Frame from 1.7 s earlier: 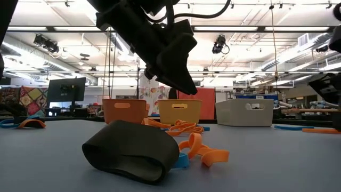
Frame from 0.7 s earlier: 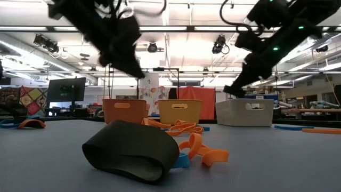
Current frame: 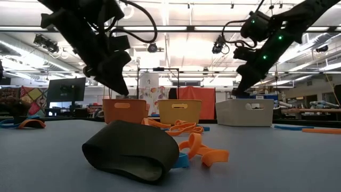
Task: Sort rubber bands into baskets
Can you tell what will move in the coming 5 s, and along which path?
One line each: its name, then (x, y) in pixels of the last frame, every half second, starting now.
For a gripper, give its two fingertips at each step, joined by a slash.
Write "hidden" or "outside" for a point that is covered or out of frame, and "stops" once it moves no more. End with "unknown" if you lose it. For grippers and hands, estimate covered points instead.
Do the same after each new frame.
blue rubber band: (18, 122) (18, 122) (18, 122) (18, 122) (18, 122) (32, 118) (54, 108) (41, 114) (36, 122) stops
orange rubber band: (32, 124) (32, 124) (32, 124) (32, 124) (32, 124) (36, 124) (44, 124) stops
wide black rubber band: (29, 122) (29, 122) (29, 122) (29, 122) (28, 122) (38, 116) (56, 106) (42, 113) (38, 122) (35, 123) (35, 123)
robot's left gripper: (124, 93)/(128, 94) (127, 93)/(130, 94) (106, 105)/(108, 107) (38, 107)/(37, 110) (29, 105)/(26, 108) (15, 120)/(11, 124) (55, 97)/(54, 98) (36, 106)/(36, 106) (24, 109)/(22, 112) (60, 99)/(62, 97) (38, 104)/(37, 105)
robot's right gripper: (237, 93)/(237, 93) (236, 95)/(239, 95) (229, 90)/(233, 91) (221, 81)/(222, 83) (220, 80)/(222, 82) (221, 80)/(222, 83) (221, 80)/(222, 83) (224, 82)/(224, 85) (222, 80)/(222, 83) (221, 77)/(221, 81) (225, 80)/(224, 84)

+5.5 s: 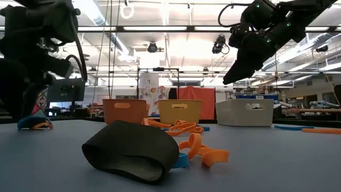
blue rubber band: (35, 122) (30, 122) (24, 123) (23, 123) (19, 121) (17, 111) (25, 108) (42, 124) (45, 127) stops
wide black rubber band: (35, 123) (32, 123) (28, 123) (27, 123) (21, 118) (15, 106) (21, 95) (34, 94) (80, 87) (135, 78) (179, 72)
robot's left gripper: (25, 118)/(16, 119) (16, 120)/(14, 120) (26, 92)/(26, 92) (21, 113)/(16, 113) (8, 126)/(3, 128) (16, 95)/(16, 95) outside outside (149, 76)/(149, 76) (180, 76)/(180, 76) (183, 71)/(183, 71)
robot's right gripper: (224, 79)/(224, 83) (223, 78)/(223, 82) (225, 80)/(224, 84) (228, 82)/(227, 86) (227, 81)/(226, 85) (224, 77)/(223, 82) (225, 75)/(223, 80) (225, 74)/(223, 80) (209, 70)/(206, 78) (191, 66)/(189, 74) (186, 62)/(184, 68)

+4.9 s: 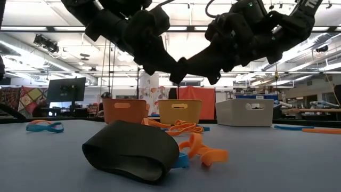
wide black rubber band: (178, 71) (183, 76) (187, 81) (200, 86) (224, 91) (239, 94) hidden hidden hidden hidden hidden
robot's left gripper: (183, 72)/(183, 72) (183, 72)/(183, 72) (172, 87)/(174, 83) (164, 95)/(166, 92) (162, 97)/(164, 93) (153, 101)/(155, 98) (137, 82)/(139, 79) (52, 89)/(49, 87) outside outside outside
robot's right gripper: (186, 62)/(183, 70) (184, 66)/(184, 66) (187, 83)/(187, 83) (203, 81)/(203, 81) (233, 92)/(233, 92) (236, 97)/(239, 96) (232, 89)/(239, 89) (230, 62)/(234, 65) (230, 60)/(233, 64) stops

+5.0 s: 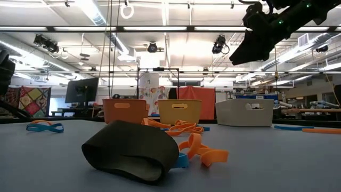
wide black rubber band: hidden hidden hidden (76, 106) (138, 73) (167, 69) (174, 68) (174, 69) (174, 70) (178, 67) (186, 53)
robot's left gripper: outside outside (24, 124)/(23, 124) (78, 104)/(77, 104) (142, 70)/(142, 69) (174, 66)/(174, 66) (179, 64)/(179, 64) (179, 61)/(179, 61) (178, 64)/(179, 64) (183, 63)/(183, 62) (188, 50)/(188, 49)
robot's right gripper: (230, 59)/(232, 64) (228, 60)/(230, 65) (216, 75)/(217, 80) (210, 71)/(204, 77) (199, 55)/(190, 63) (198, 53)/(189, 61) (193, 56)/(187, 64) (187, 49)/(184, 58) (184, 57)/(184, 60) (185, 65)/(186, 66) (186, 58)/(184, 63)

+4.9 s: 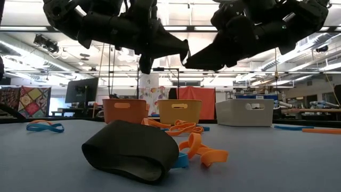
wide black rubber band: (185, 53) (189, 55) (200, 71) (220, 80) (237, 90) (246, 101) (249, 107) hidden hidden hidden hidden
robot's left gripper: (188, 49)/(188, 48) (187, 51)/(188, 49) (181, 70)/(185, 62) (177, 78)/(181, 72) (173, 82)/(178, 77) (173, 82)/(178, 77) (173, 82)/(178, 77) (173, 82)/(178, 77) (173, 86)/(178, 81) (182, 113)/(187, 112) (177, 118)/(181, 118)
robot's right gripper: (187, 60)/(185, 65) (185, 60)/(185, 61) (194, 83)/(194, 83) (220, 80)/(221, 80) (238, 94)/(239, 95) (242, 98)/(243, 98) (239, 95)/(245, 97) (223, 73)/(226, 77) (231, 68)/(231, 75) (250, 81)/(249, 85) (249, 76)/(249, 77)

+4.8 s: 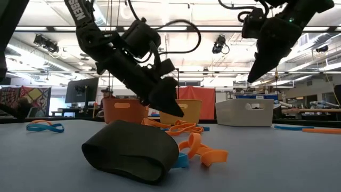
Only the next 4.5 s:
orange rubber band: (323, 131) (323, 131) (323, 131) (323, 131) (323, 131) (323, 131) (323, 131) (320, 129) (272, 109) (217, 95)
robot's left gripper: (178, 115)/(183, 116) (178, 118)/(182, 119) (179, 118)/(182, 119) (180, 119)/(182, 119) (184, 115)/(186, 114) (196, 92)/(198, 90) (199, 61)/(200, 56) (188, 48)/(189, 43) (171, 55)/(172, 52) (160, 75)/(161, 72)
robot's right gripper: (250, 79)/(250, 82) (250, 74)/(250, 75) (249, 73)/(249, 75) (244, 68)/(245, 71) (275, 80)/(271, 85) (331, 116)/(330, 115) (339, 127)/(338, 126) (340, 134)/(340, 134) (276, 105)/(276, 105) (219, 92)/(219, 92)

